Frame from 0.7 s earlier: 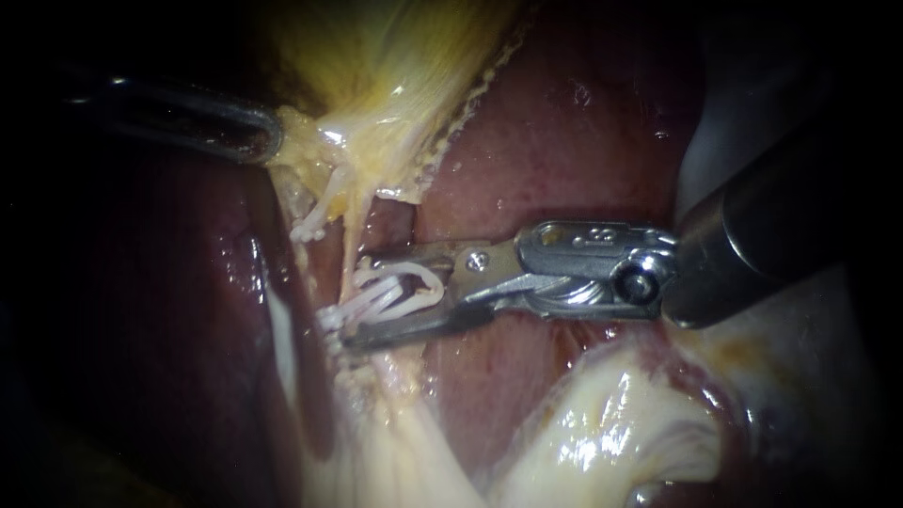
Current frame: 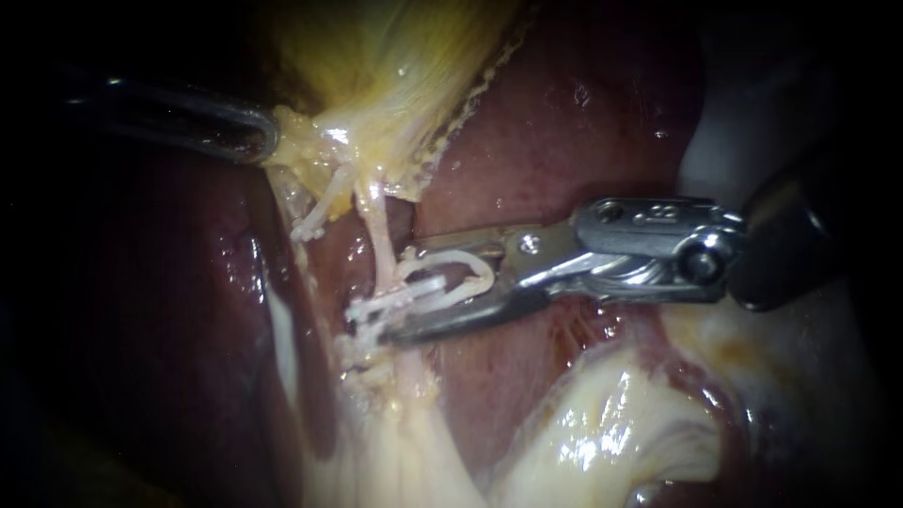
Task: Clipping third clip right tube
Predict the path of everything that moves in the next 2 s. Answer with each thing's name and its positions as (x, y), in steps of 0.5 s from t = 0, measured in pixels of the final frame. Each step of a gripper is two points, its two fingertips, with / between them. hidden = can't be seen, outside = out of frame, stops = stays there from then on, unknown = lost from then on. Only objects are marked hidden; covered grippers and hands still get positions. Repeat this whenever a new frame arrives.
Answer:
white surgical clip: (446, 284) (451, 257) (405, 261) (375, 241) (356, 219)
right gripper: (402, 251)/(380, 337) (408, 225)/(394, 301) (360, 235)/(349, 299) (325, 223)/(322, 274) (302, 207)/(306, 248)

